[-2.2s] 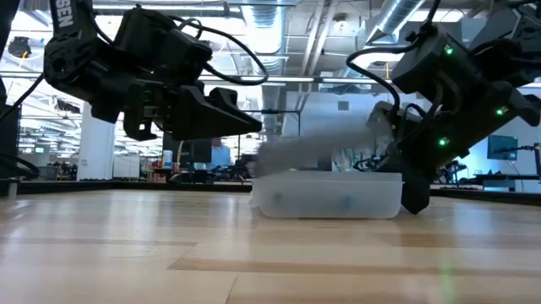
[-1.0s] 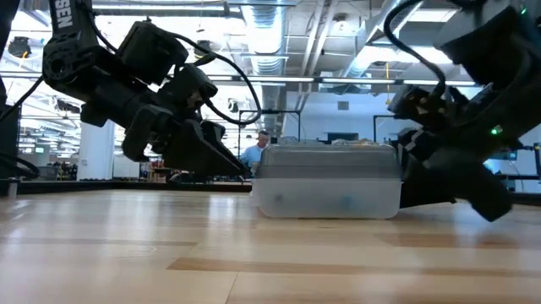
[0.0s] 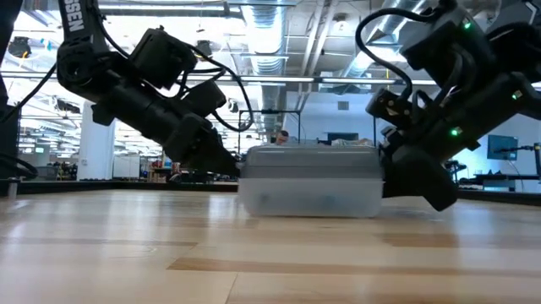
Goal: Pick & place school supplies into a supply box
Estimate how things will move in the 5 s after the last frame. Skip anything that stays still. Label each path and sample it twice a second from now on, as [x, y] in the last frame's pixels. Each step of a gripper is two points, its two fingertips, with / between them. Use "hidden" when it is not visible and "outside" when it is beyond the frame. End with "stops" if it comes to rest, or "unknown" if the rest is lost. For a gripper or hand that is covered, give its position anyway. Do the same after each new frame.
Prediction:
robot's left gripper: [248, 174]/[249, 175] [248, 174]/[249, 175] [247, 176]/[248, 177] [247, 176]/[248, 177] [246, 176]/[248, 178] [246, 176]/[248, 178] [245, 177]/[247, 179] [245, 143]/[244, 143] [251, 123]/[249, 123] [279, 114]/[279, 112] [306, 152]/[309, 152]

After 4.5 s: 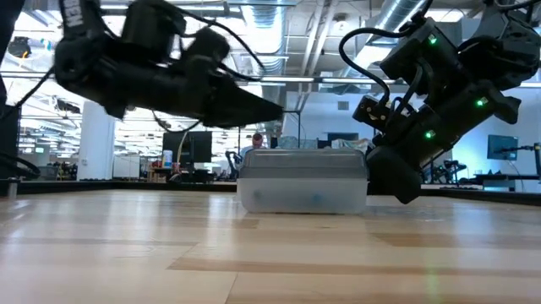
robot's left gripper: [279, 114]/[279, 112] [306, 152]/[309, 152] [300, 163]/[303, 163] [296, 171]/[299, 171] [297, 170]/[300, 169] [301, 163]/[303, 164] [304, 157]/[306, 158] [304, 156]/[306, 157] [303, 151]/[305, 151] [305, 145]/[309, 144] [290, 116]/[295, 116]

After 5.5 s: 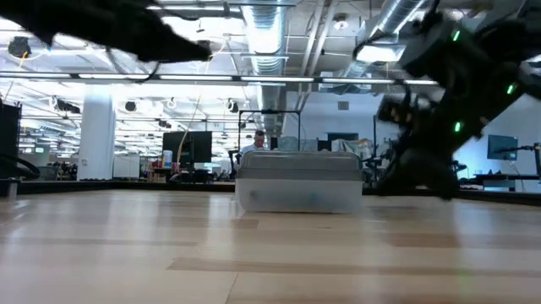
robot's left gripper: [212, 55]/[211, 54] [170, 79]/[170, 75] [174, 85]/[173, 82] [174, 96]/[172, 93] [158, 80]/[154, 76] [148, 77]/[143, 73] [145, 62]/[138, 56] [146, 68]/[139, 64] [146, 79]/[139, 75] stops
robot's right gripper: [375, 195]/[376, 191] [336, 83]/[336, 82] [350, 101]/[349, 102] [377, 94]/[375, 96] [396, 78]/[393, 79] [425, 66]/[422, 68] [437, 61]/[432, 64] [427, 76]/[422, 78] [421, 80]/[418, 82] stops

